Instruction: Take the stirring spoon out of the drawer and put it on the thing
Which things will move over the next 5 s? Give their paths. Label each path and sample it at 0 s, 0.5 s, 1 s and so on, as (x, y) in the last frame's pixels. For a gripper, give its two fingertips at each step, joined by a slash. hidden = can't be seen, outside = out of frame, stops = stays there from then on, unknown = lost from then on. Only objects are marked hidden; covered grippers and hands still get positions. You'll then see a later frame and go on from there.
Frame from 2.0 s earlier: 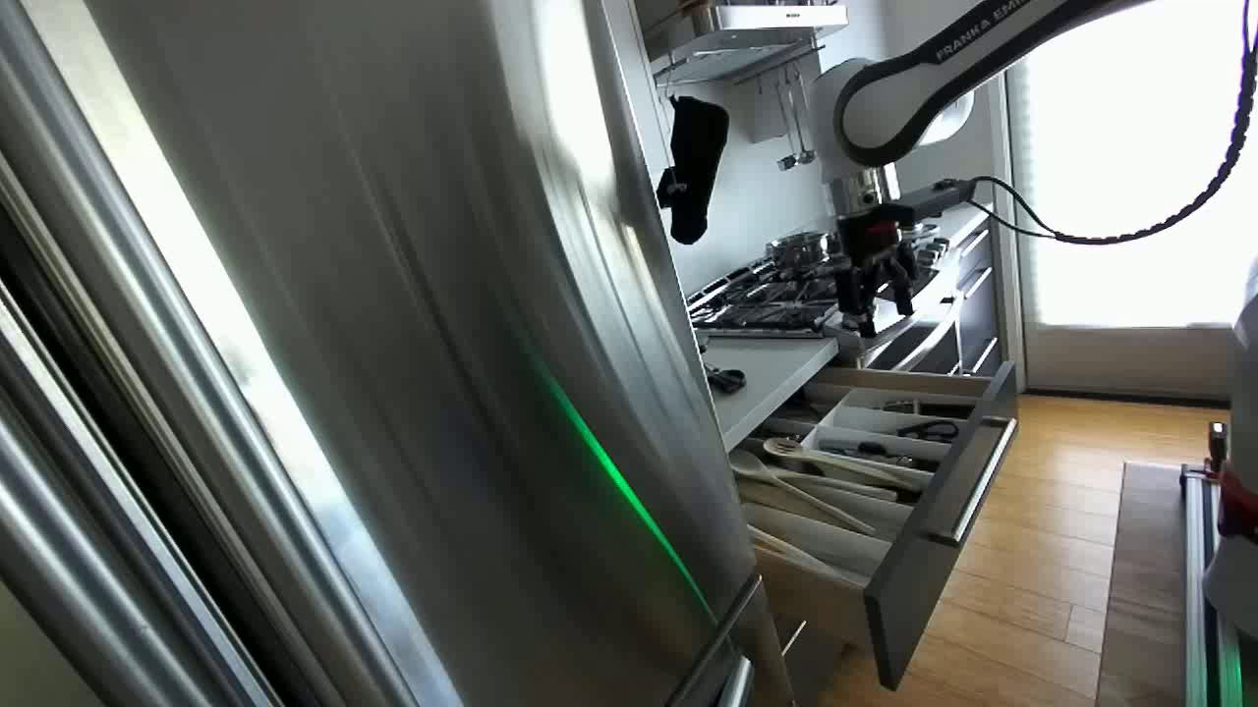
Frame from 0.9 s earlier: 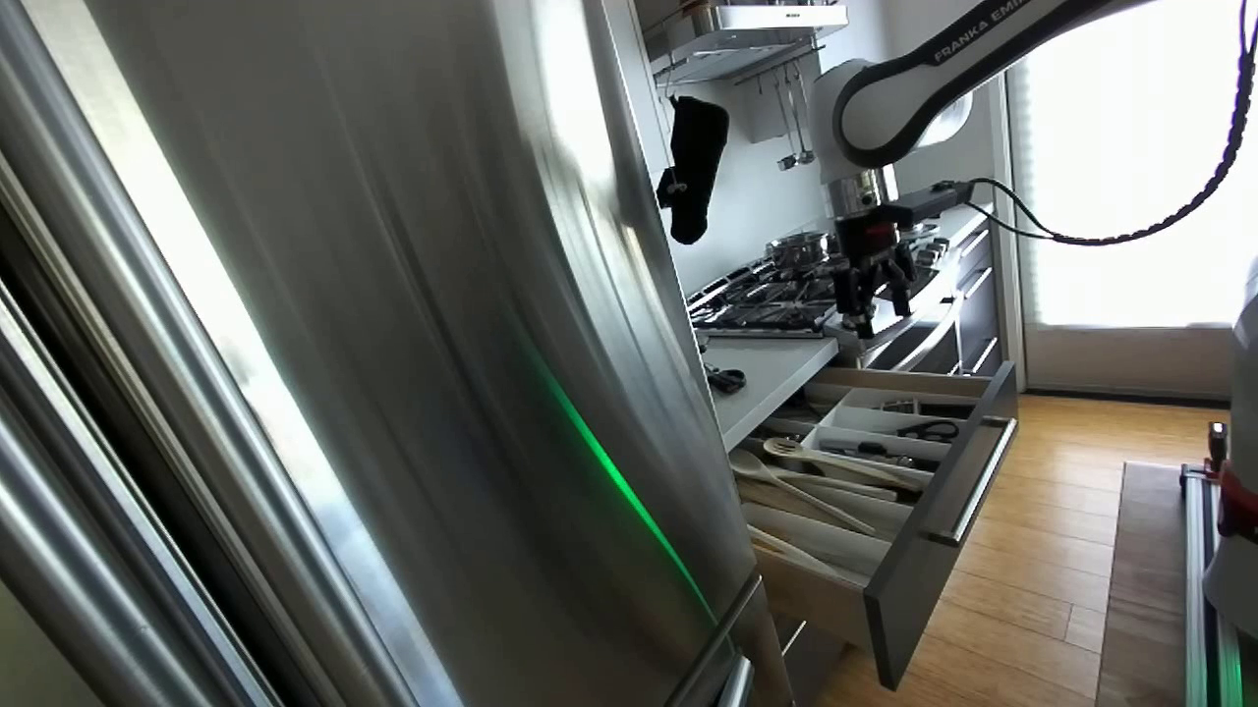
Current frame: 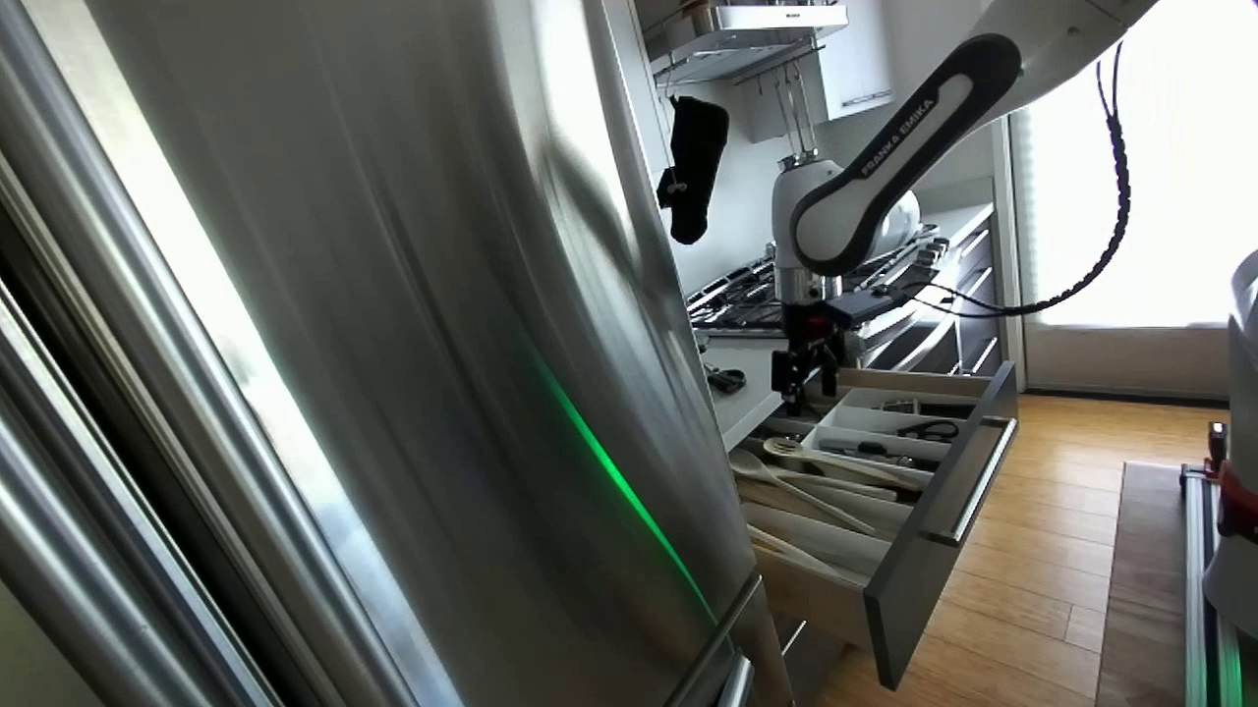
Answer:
stirring spoon with yellow head: (769, 542) (769, 542) (769, 542) (769, 542) (769, 542) (769, 542) (769, 542) (767, 541) (765, 539) (758, 523) (769, 499)
gripper: (827, 396)/(794, 416) (820, 432)/(788, 452) (818, 434)/(788, 455) (810, 469)/(785, 490) (794, 500)/(774, 516) (781, 516)/(766, 529) (773, 531)/(764, 539) (772, 533)/(763, 540) (769, 538)/(765, 541) (762, 523)/(758, 527) (769, 504)/(765, 507)

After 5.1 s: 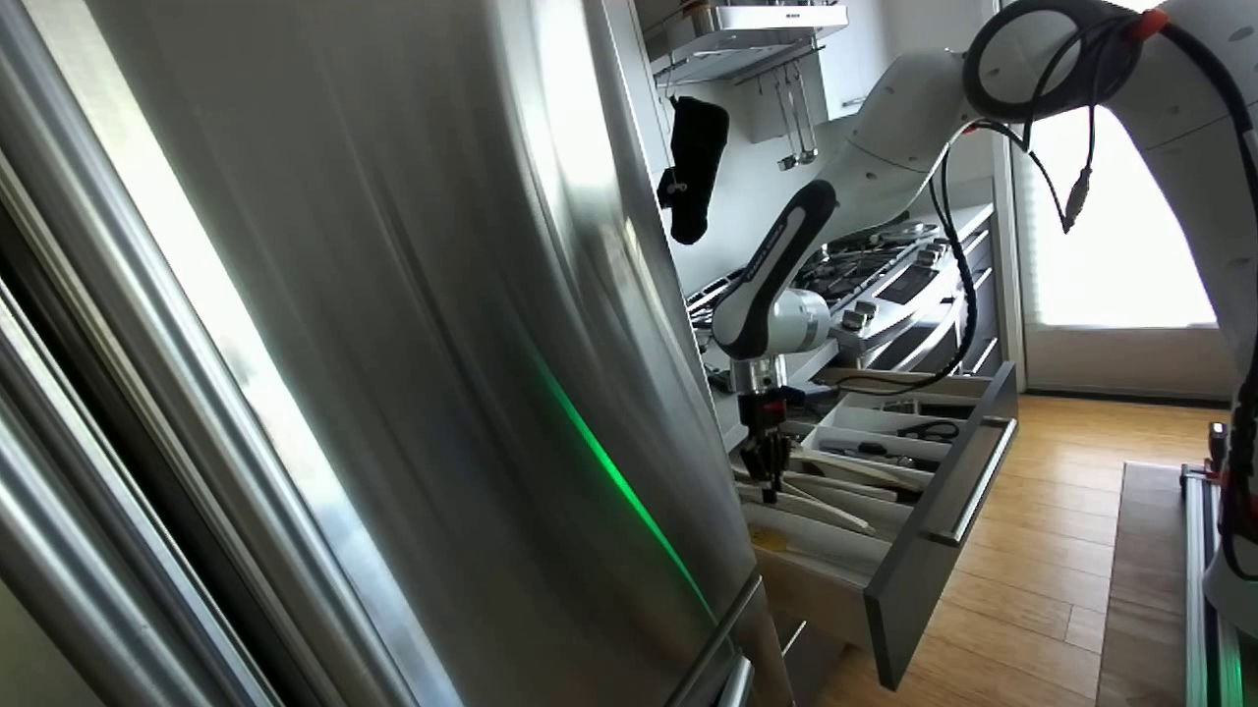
stirring spoon with yellow head: (773, 493) (791, 482) (809, 471) (819, 457) (810, 436) (777, 386) hidden hidden hidden hidden hidden
gripper: (774, 500)/(770, 503) (805, 489)/(800, 490) (834, 473)/(830, 475) (811, 440)/(807, 444) (806, 436)/(802, 440) (772, 386)/(769, 390) (735, 351)/(734, 356) (699, 339)/(700, 344) (693, 340)/(693, 346) (686, 333)/(687, 339) (672, 340)/(674, 346)

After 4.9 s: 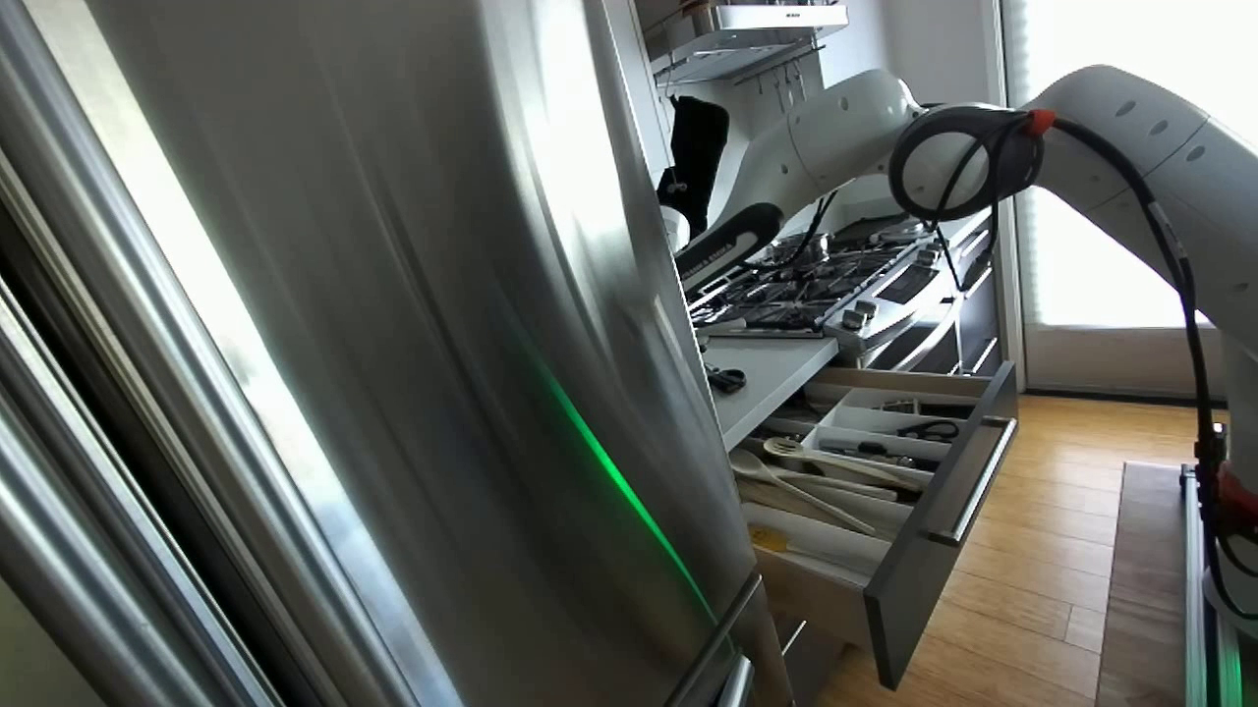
gripper: (674, 339)/(676, 345) (662, 346)/(664, 352) (652, 349)/(654, 354) (650, 347)/(653, 352) (650, 346)/(652, 352) (649, 346)/(652, 353) (647, 345)/(651, 355) (648, 348)/(650, 353) (648, 351)/(648, 351) (644, 353)/(644, 354) (659, 349)/(659, 349)

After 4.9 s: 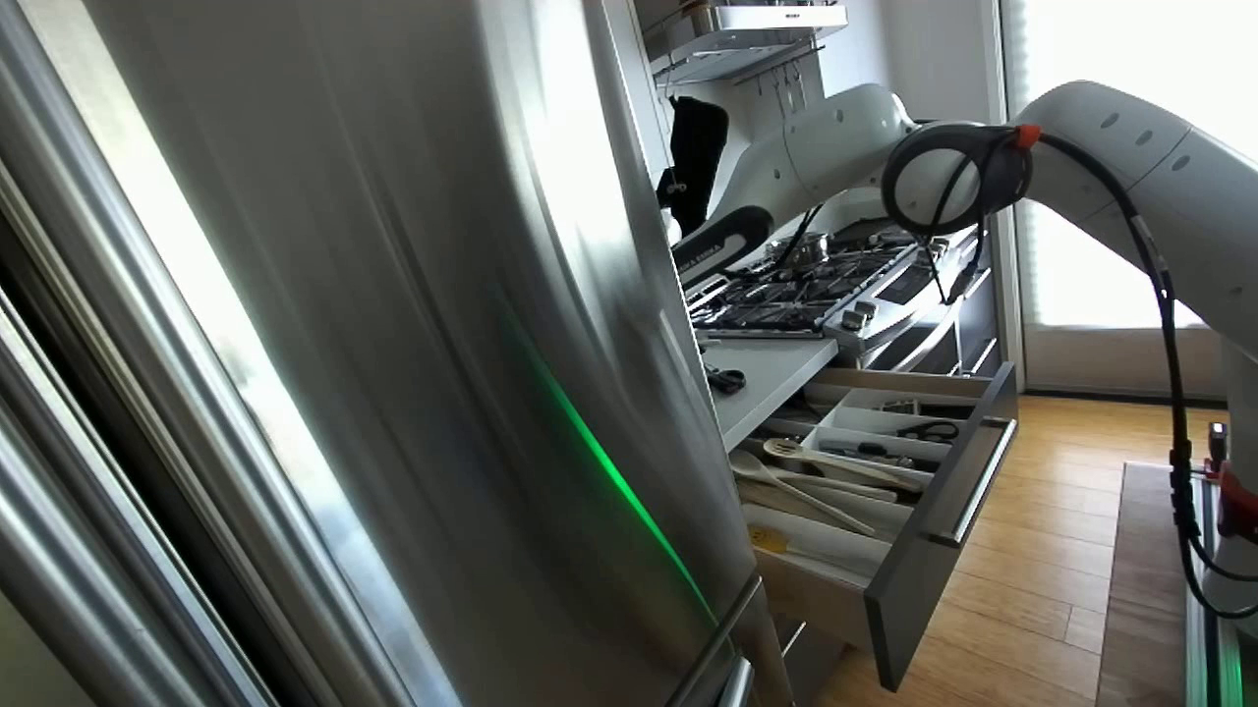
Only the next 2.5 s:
gripper: (652, 351)/(652, 351) (665, 338)/(665, 338) (683, 315)/(683, 315) (745, 318)/(744, 318) (816, 360)/(807, 366) (857, 343)/(828, 360)

